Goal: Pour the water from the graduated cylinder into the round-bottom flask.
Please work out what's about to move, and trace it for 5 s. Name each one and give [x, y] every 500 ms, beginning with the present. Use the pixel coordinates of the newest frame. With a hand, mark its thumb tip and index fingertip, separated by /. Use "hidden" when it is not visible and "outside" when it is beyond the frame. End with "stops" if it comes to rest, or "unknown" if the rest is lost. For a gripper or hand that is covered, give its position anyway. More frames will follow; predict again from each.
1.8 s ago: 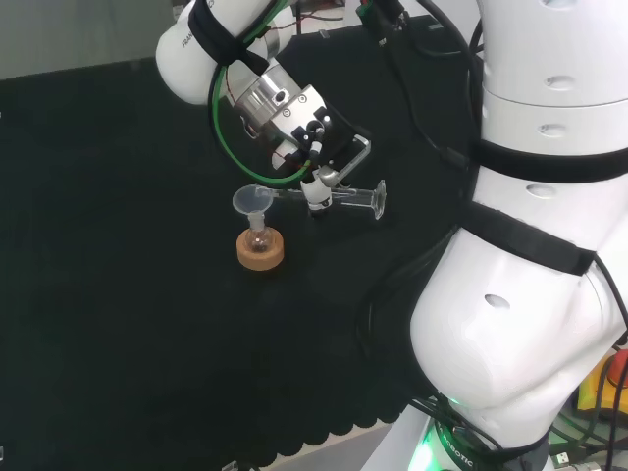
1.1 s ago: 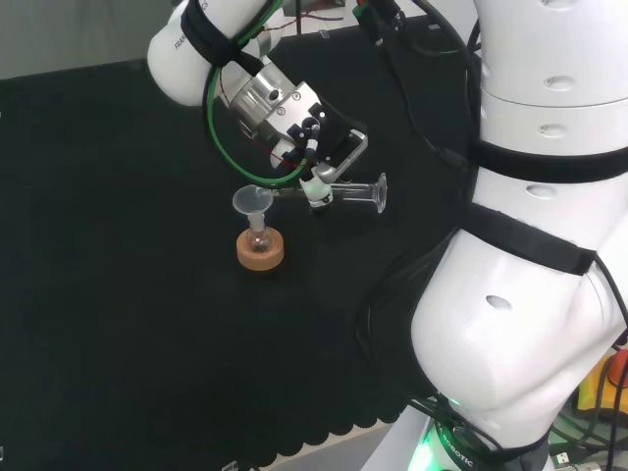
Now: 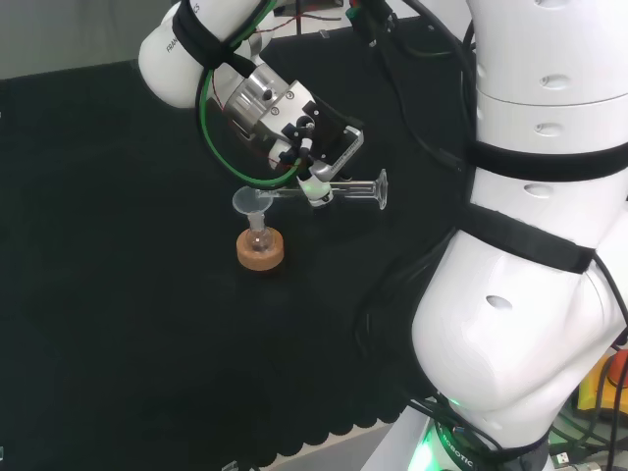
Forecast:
clear graduated cylinder: [320, 190] [323, 189] [319, 187] [317, 185] [318, 182] [321, 180] [324, 179] [317, 180] [314, 179] [319, 175] [322, 171]
five-fingered robot hand: [321, 203]/[314, 206] [325, 201]/[318, 205] [320, 200]/[313, 203] [319, 199]/[312, 202] [321, 197]/[314, 200] [324, 195]/[318, 198] [327, 194]/[321, 197] [320, 195]/[314, 198] [316, 194]/[310, 196] [320, 188]/[313, 192] [323, 184]/[315, 187]

